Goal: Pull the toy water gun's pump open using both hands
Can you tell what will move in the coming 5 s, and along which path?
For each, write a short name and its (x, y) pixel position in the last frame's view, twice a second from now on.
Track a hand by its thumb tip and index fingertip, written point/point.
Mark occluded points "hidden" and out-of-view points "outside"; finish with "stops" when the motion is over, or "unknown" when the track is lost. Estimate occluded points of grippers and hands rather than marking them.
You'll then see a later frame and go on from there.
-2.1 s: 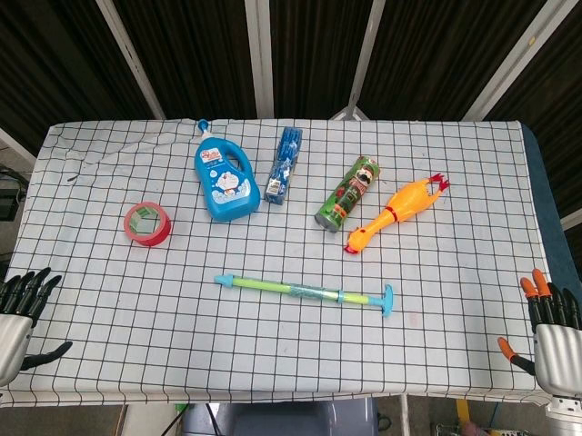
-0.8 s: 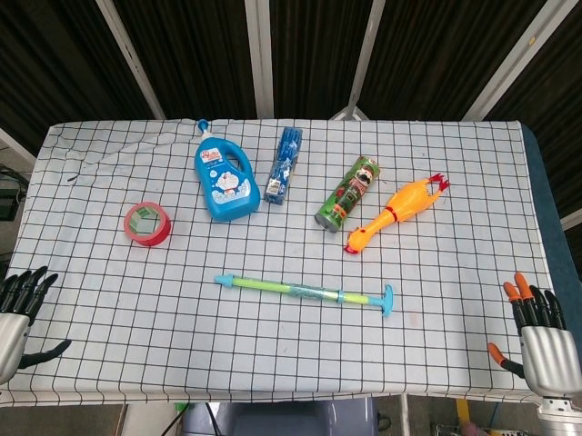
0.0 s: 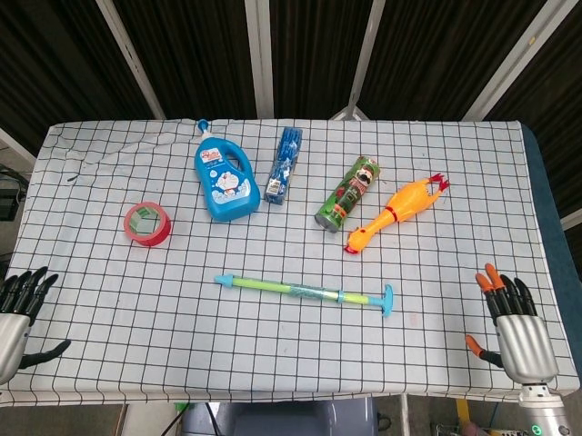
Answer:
left robot hand: (69, 342)/(57, 275) (71, 343)/(60, 277) (73, 344)/(61, 277) (72, 344)/(60, 277) (73, 343)/(61, 276) (73, 342)/(61, 276) (73, 342)/(61, 275) (73, 342)/(60, 274) (77, 341)/(65, 274) (85, 341)/(75, 273) (134, 312)/(148, 259)
right robot hand: (467, 337)/(478, 276) (402, 329)/(399, 281) (372, 321)/(369, 283) (361, 318)/(360, 292) (361, 313)/(360, 292) (364, 310)/(364, 291) stops

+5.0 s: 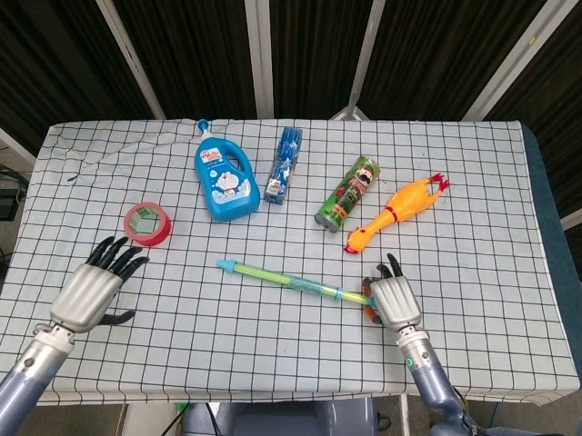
green and blue toy water gun: (306, 285) (308, 285) (309, 285) (310, 285) (310, 286) (308, 287) (309, 286) (306, 285) (298, 288) (295, 286) (293, 285)
left robot hand: (134, 312)/(148, 259) (183, 287)/(200, 249) (220, 284)/(235, 255) (234, 286)/(248, 258) (241, 286)/(253, 260) (244, 285)/(254, 262) (244, 283)/(253, 260) (237, 284)/(245, 258) (218, 289)/(225, 264) (203, 287)/(209, 262) (186, 286)/(191, 262)
right robot hand: (366, 308)/(366, 292) (371, 306)/(370, 291) (373, 306)/(372, 292) (375, 306)/(373, 291) (376, 305)/(374, 291) (374, 304)/(373, 290) (376, 302)/(375, 288) (378, 302)/(377, 287) (381, 302)/(380, 288) (387, 300)/(386, 285) (395, 297)/(394, 283)

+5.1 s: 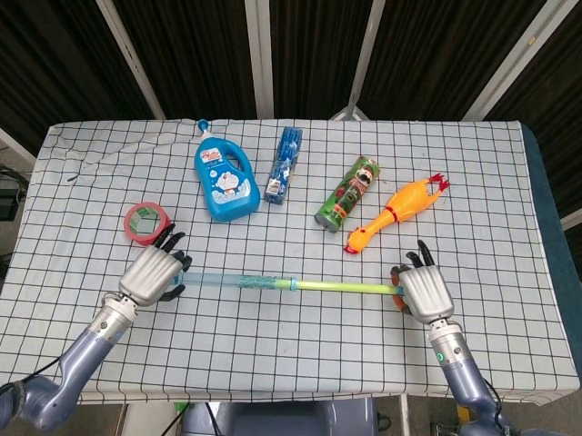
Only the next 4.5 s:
left robot hand: (184, 286)/(189, 262) (165, 286)/(170, 261) (161, 286)/(167, 260) (161, 287)/(167, 261) (160, 286)/(167, 260) (158, 287)/(167, 258) (153, 297)/(173, 248) (135, 308)/(145, 250) (100, 347)/(100, 279) (73, 355)/(69, 290)
right robot hand: (396, 297)/(395, 282) (402, 296)/(402, 281) (409, 294)/(409, 279) (414, 292)/(414, 278) (416, 293)/(416, 278) (418, 293)/(415, 273) (426, 291)/(413, 249) (443, 302)/(436, 256) (468, 337)/(472, 280) (503, 346)/(517, 288)

